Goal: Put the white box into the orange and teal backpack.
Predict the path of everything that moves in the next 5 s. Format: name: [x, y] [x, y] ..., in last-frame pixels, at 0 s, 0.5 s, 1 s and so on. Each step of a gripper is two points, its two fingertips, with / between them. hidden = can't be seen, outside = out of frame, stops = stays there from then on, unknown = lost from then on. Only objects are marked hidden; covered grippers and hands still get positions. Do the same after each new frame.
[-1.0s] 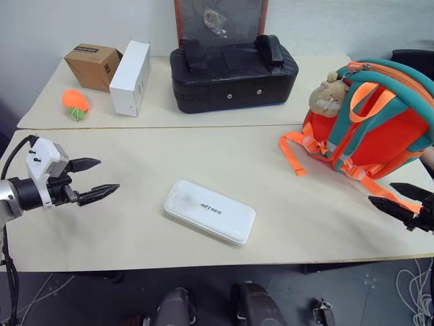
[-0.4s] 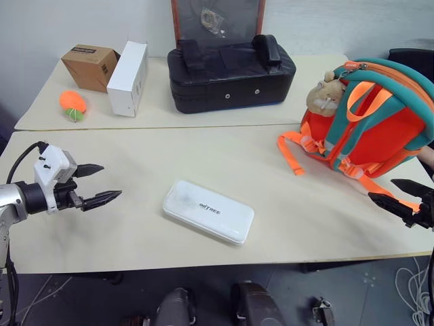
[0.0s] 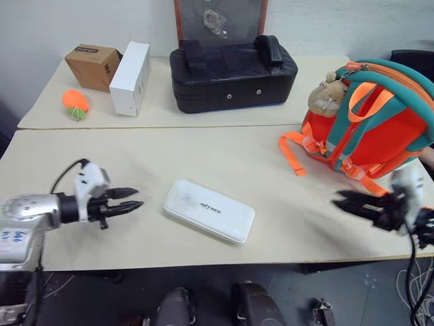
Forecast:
white flat box: [210, 212] [212, 211] [230, 215] [231, 215] [233, 213] [234, 204] [222, 181] [211, 153] [198, 126] [188, 123] [208, 129]
orange and teal backpack: [371, 120] [374, 121] [374, 121] [375, 121] [378, 123] [382, 126] [380, 125] [376, 121] [373, 117] [359, 127] [322, 156]
tan plush zipper charm: [328, 96] [331, 98] [332, 98] [332, 98] [336, 100] [342, 102] [340, 102] [334, 98] [328, 91] [307, 108] [283, 155]
left gripper: [138, 191]/[144, 203] [164, 194]/[166, 197] [182, 219]/[183, 221] [166, 209]/[170, 215] [181, 219]/[184, 215] [216, 205]/[219, 197] [204, 187]/[207, 179] [193, 164]/[196, 155] [183, 139]/[184, 131] [175, 135]/[177, 127] [188, 139]/[191, 134]
right gripper: [336, 192]/[331, 201] [267, 228]/[265, 231] [274, 203]/[273, 206] [282, 204]/[280, 206] [280, 210]/[279, 212] [291, 209]/[288, 212] [340, 184]/[331, 189] [365, 153]/[348, 157] [317, 124]/[309, 124] [309, 142]/[302, 145] [309, 188]/[305, 193]

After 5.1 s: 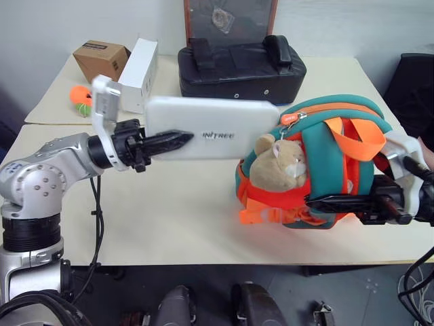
white flat box: [212, 130] [239, 146] hidden hidden hidden hidden hidden hidden hidden hidden hidden
orange and teal backpack: [315, 162] [316, 165] [313, 164] [309, 162] [306, 160] [304, 158] [303, 160] [295, 161] [302, 168] [298, 173] [298, 170]
tan plush zipper charm: [279, 164] [270, 168] [249, 160] [250, 163] [253, 164] [252, 159] [235, 147] [200, 141] [216, 164] [204, 167] [205, 177]
left gripper: [191, 140]/[194, 135] [221, 145]/[224, 151] [265, 156]/[267, 165] [232, 139]/[235, 164] [225, 134]/[228, 170] [250, 142]/[255, 174] [227, 138]/[229, 149] [194, 132]/[195, 143] [212, 160]/[214, 168] [199, 160]/[201, 169] [200, 170]/[201, 180]
right gripper: [309, 197]/[305, 203] [298, 203]/[294, 209] [290, 208]/[286, 213] [282, 206]/[277, 210] [277, 202]/[273, 206] [277, 200]/[273, 204] [277, 199]/[273, 203] [287, 203]/[283, 207] [289, 213]/[285, 217] [290, 221]/[286, 225] [292, 216]/[288, 220]

